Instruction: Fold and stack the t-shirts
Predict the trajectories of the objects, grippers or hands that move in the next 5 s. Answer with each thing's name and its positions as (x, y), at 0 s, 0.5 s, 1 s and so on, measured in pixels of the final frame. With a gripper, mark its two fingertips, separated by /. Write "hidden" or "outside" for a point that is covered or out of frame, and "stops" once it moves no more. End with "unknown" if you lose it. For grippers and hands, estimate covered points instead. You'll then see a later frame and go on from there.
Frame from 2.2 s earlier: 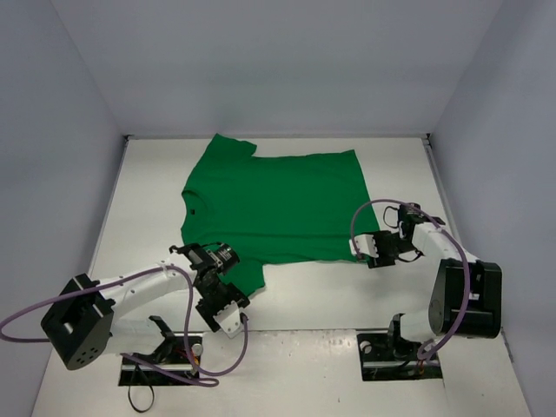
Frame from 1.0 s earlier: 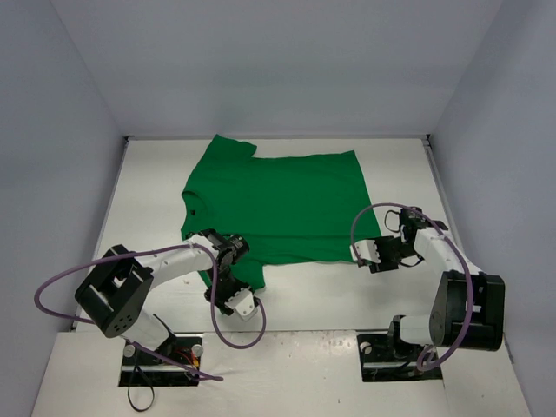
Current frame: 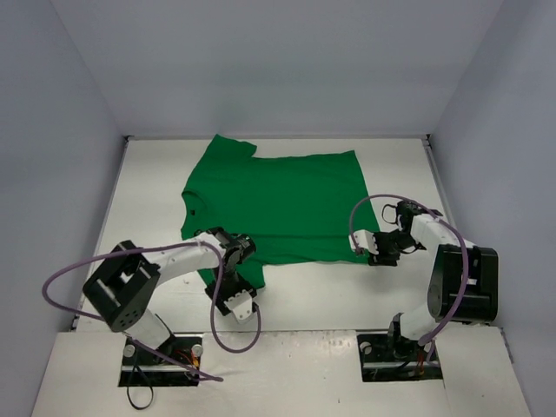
robot's left gripper: (234, 299)/(222, 306) (245, 289)/(238, 295) (243, 291)/(243, 291) (242, 293)/(242, 293) (233, 289)/(233, 289) (232, 293)/(232, 293) (230, 291)/(230, 291) (226, 298)/(226, 298) (226, 299)/(226, 299) (226, 299)/(226, 299) (224, 293)/(224, 293)
robot's right gripper: (373, 264)/(371, 253) (374, 261)/(372, 250) (375, 262)/(373, 255) (377, 270)/(375, 264) (378, 260)/(378, 258) (379, 267)/(377, 261) (379, 267)/(377, 262) (378, 267)/(378, 267) (379, 269)/(376, 258) (378, 267)/(377, 263) (379, 266)/(379, 266)

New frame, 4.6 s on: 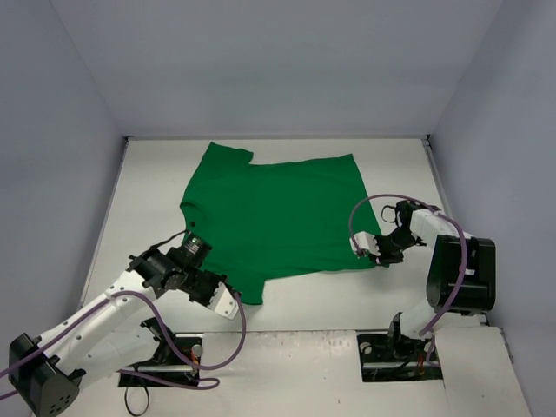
green t-shirt: (270, 220) (273, 218) (276, 210) (277, 205) stops
robot's left gripper: (225, 298)/(225, 298) (224, 286)/(224, 286) (224, 205)/(224, 205) (226, 191)/(226, 191) (219, 172)/(226, 179) (196, 166)/(206, 169) (234, 191)/(242, 192) (254, 226)/(254, 226) (251, 227)/(251, 227) (250, 199)/(250, 199) (226, 187)/(235, 190)
robot's right gripper: (378, 265)/(377, 264) (378, 265)/(378, 265) (370, 231)/(370, 231) (371, 223)/(371, 223) (367, 220)/(370, 214) (371, 200)/(373, 198) (354, 217)/(354, 217) (354, 219)/(354, 219) (350, 226)/(350, 226) (347, 229)/(347, 229) (350, 221)/(351, 220)

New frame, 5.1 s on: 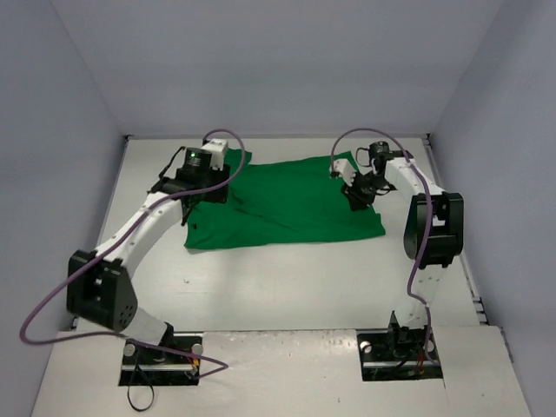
green t-shirt: (277, 202) (277, 202) (277, 202) (277, 202) (277, 202) (277, 202) (277, 202) (277, 202) (277, 201) (277, 198) (286, 215)
robot's left gripper: (219, 194)/(228, 196) (213, 211)/(224, 210) (202, 137)/(214, 133) (203, 139)/(213, 134) (204, 145)/(214, 141) (218, 149)/(223, 147) (220, 150)/(221, 150) (220, 150)/(220, 150) (220, 151)/(220, 151) (212, 136)/(212, 136) (211, 194)/(211, 194)
robot's right gripper: (351, 210)/(353, 206) (335, 189)/(339, 183) (342, 143)/(349, 137) (348, 151)/(361, 150) (346, 150)/(358, 150) (344, 150)/(357, 150) (344, 151)/(354, 151) (342, 154)/(348, 153) (344, 157)/(344, 157) (349, 148)/(349, 148) (365, 182)/(365, 182)

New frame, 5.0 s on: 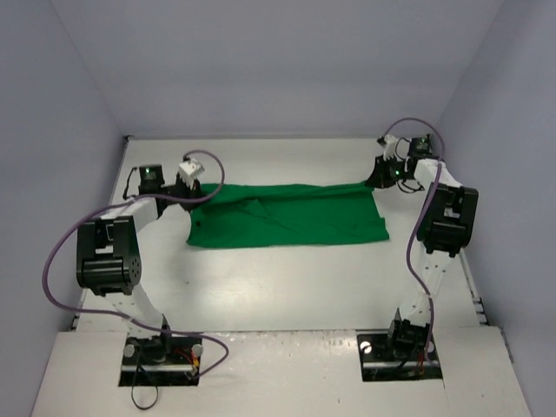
green t-shirt: (286, 215) (293, 222) stops
robot's left gripper: (211, 199)/(211, 199) (207, 216)/(207, 216) (203, 230)/(205, 244) (211, 204)/(215, 215) (244, 215)/(248, 216) (251, 216)/(252, 216) (257, 247)/(260, 254) (225, 215)/(233, 218) (224, 223)/(228, 223) (232, 188)/(236, 189) (239, 173)/(250, 178)
robot's right gripper: (367, 183)/(367, 183) (373, 191)/(373, 191) (377, 215)/(380, 209) (381, 195)/(382, 192) (362, 198)/(363, 197) (363, 198)/(364, 197) (364, 199)/(366, 197) (357, 208)/(357, 207) (351, 221)/(351, 221) (340, 244)/(340, 244) (327, 195)/(327, 195)

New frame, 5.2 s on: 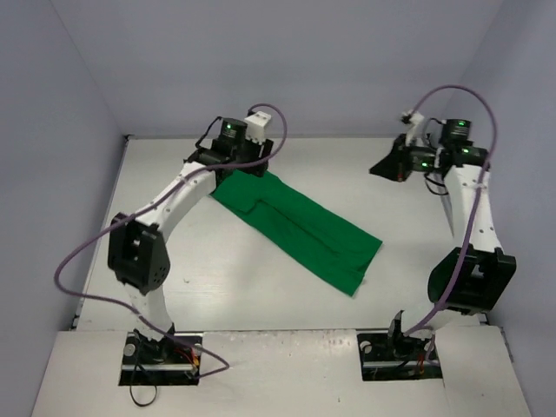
green t-shirt: (292, 223) (292, 223) (283, 231) (268, 244) (268, 244) (270, 242) (289, 229) (293, 227) (293, 227) (292, 227) (289, 230)
robot's left gripper: (256, 163)/(270, 169) (330, 223)/(342, 230) (308, 246)/(318, 251) (280, 273)/(288, 282) (293, 274)/(295, 287) (291, 276)/(291, 292) (287, 277)/(288, 292) (276, 253)/(283, 267) (274, 244)/(279, 253) (267, 225)/(273, 230) (244, 199)/(257, 207)
robot's right gripper: (369, 171)/(369, 171) (410, 178)/(410, 178) (410, 172)/(411, 172) (342, 163)/(343, 162) (257, 195)/(257, 194) (265, 193)/(265, 193) (301, 175)/(301, 175) (323, 161)/(327, 159) (346, 229)/(347, 229) (323, 253)/(323, 253) (308, 274)/(308, 274)

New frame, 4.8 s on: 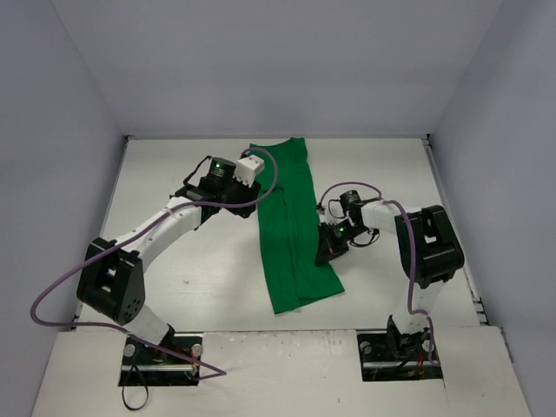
robot's left gripper: (247, 204)/(256, 209) (240, 206)/(260, 222) (256, 252)/(244, 281) (274, 296)/(253, 307) (274, 312)/(254, 321) (264, 325)/(246, 330) (273, 320)/(258, 325) (275, 312)/(252, 318) (265, 315)/(244, 320) (263, 315)/(250, 317) (263, 315)/(250, 317)
robot's right gripper: (316, 265)/(316, 265) (297, 254)/(304, 248) (334, 255)/(333, 245) (330, 307)/(323, 294) (324, 322)/(317, 312) (321, 322)/(315, 312) (322, 320)/(315, 309) (328, 311)/(323, 300) (328, 298)/(321, 288) (319, 295)/(312, 286) (316, 302)/(311, 298)

